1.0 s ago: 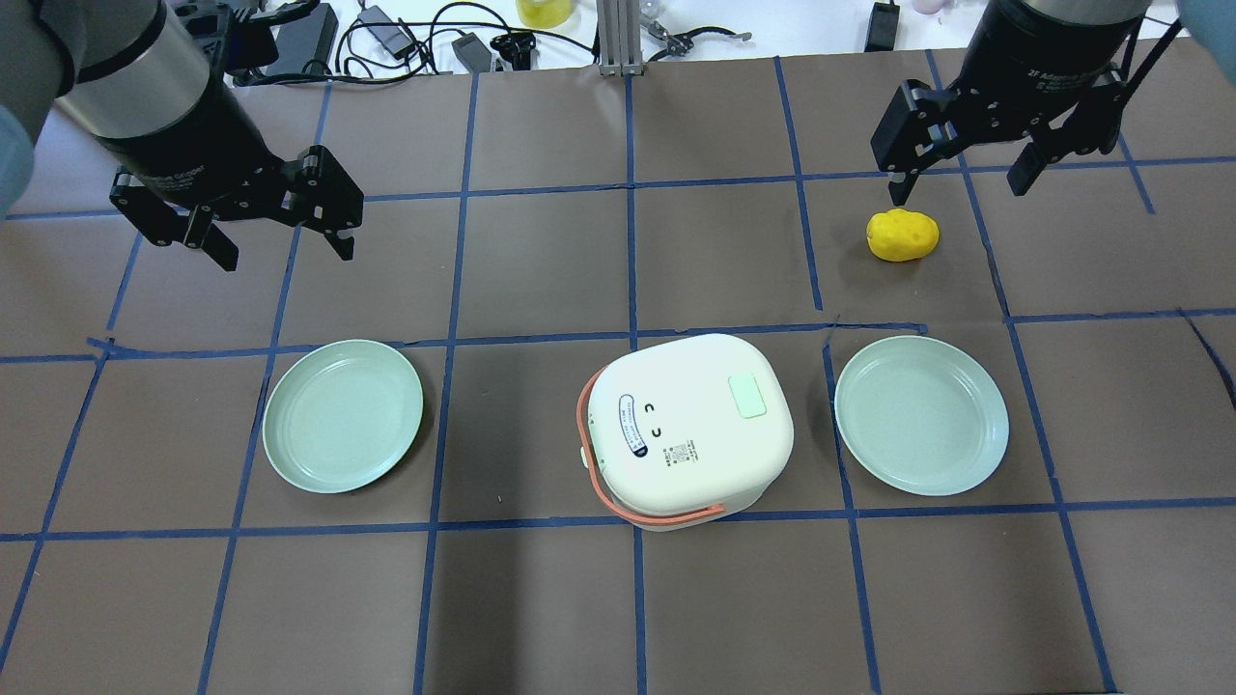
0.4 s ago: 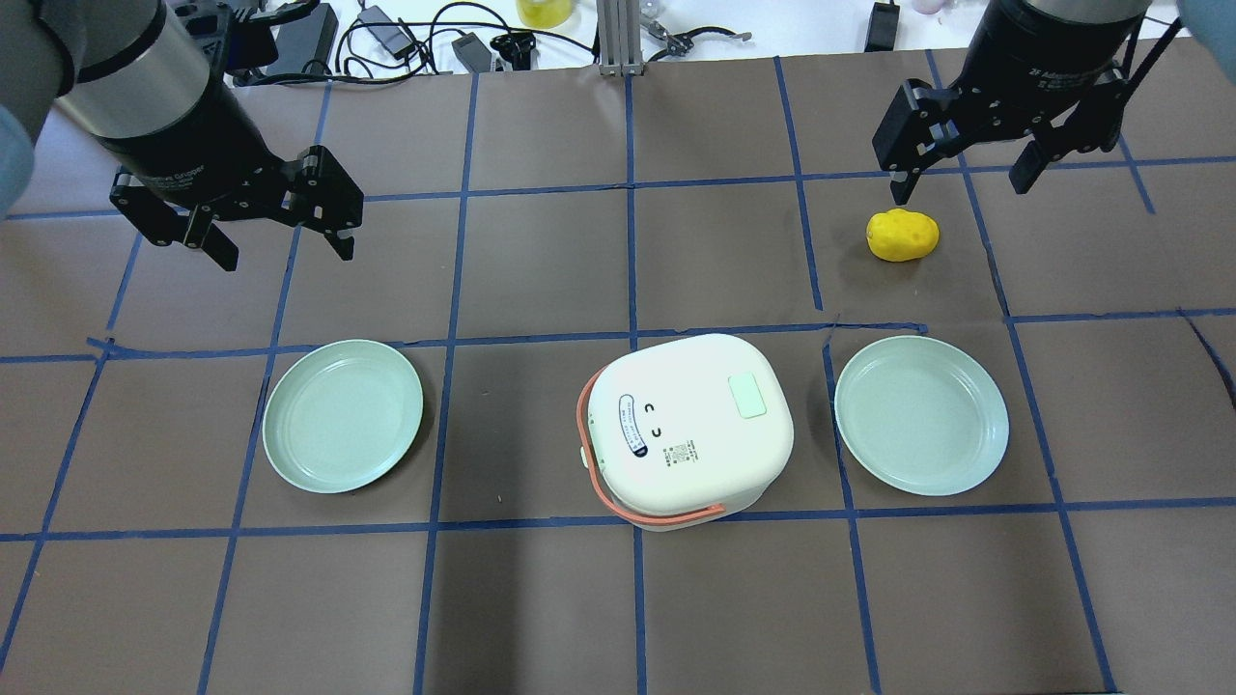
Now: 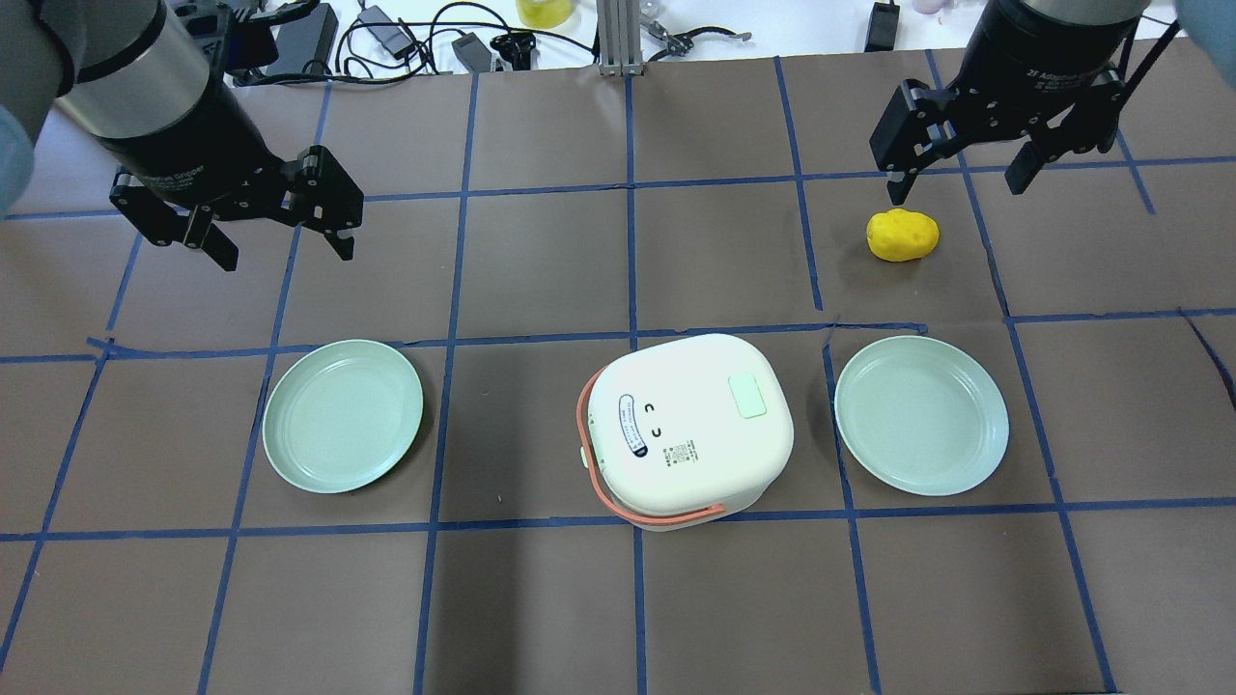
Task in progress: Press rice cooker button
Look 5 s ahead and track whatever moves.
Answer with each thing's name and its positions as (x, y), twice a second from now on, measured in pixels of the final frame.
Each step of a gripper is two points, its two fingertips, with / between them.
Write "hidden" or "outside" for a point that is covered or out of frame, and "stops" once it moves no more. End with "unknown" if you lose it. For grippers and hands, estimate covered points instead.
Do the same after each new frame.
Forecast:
robot's right gripper: (898, 195)/(1008, 186) (901, 197)/(1010, 187) (899, 196)/(1009, 186) (905, 214)/(958, 211) (862, 266)/(862, 266) (801, 340)/(801, 340) (774, 384)/(774, 384) (764, 394)/(764, 394) (757, 384)/(757, 384) stops

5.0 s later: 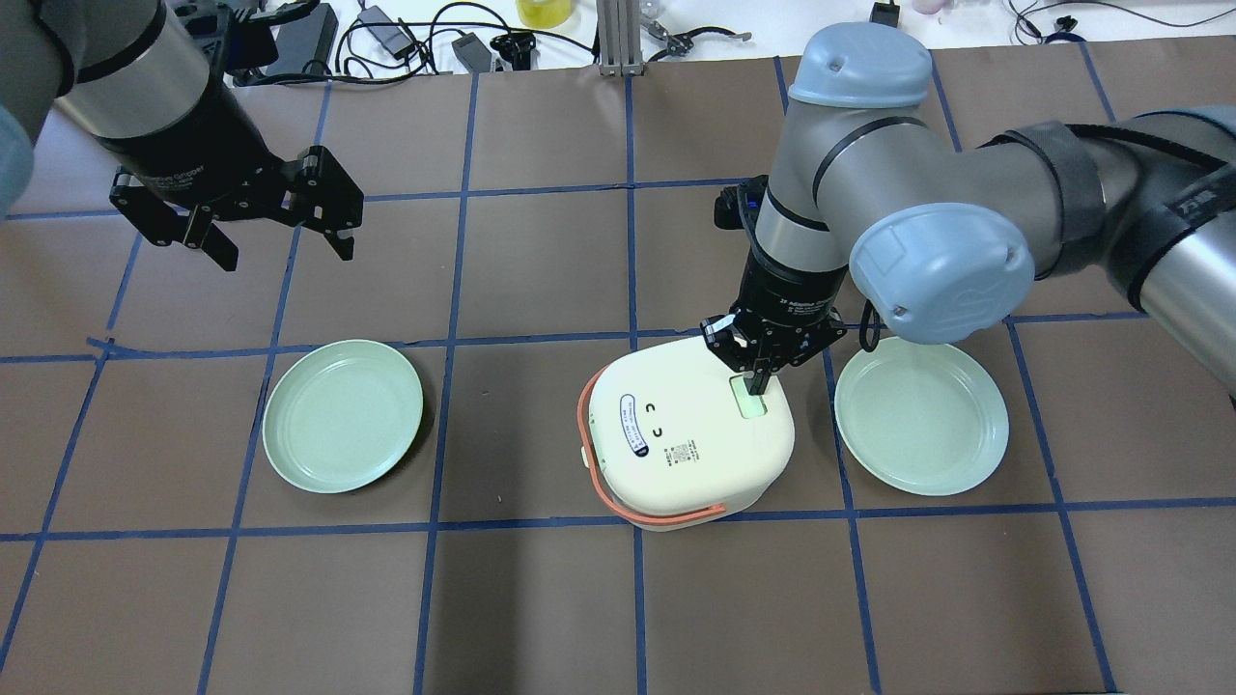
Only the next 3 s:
white rice cooker lid: (689, 425) (653, 416) (616, 407) stops
robot's right gripper: (754, 386)/(754, 386) (749, 354)/(749, 354) (758, 271)/(759, 271) (795, 196)/(834, 194) (867, 155)/(973, 154) (908, 153)/(1018, 155) (919, 169)/(1030, 169)

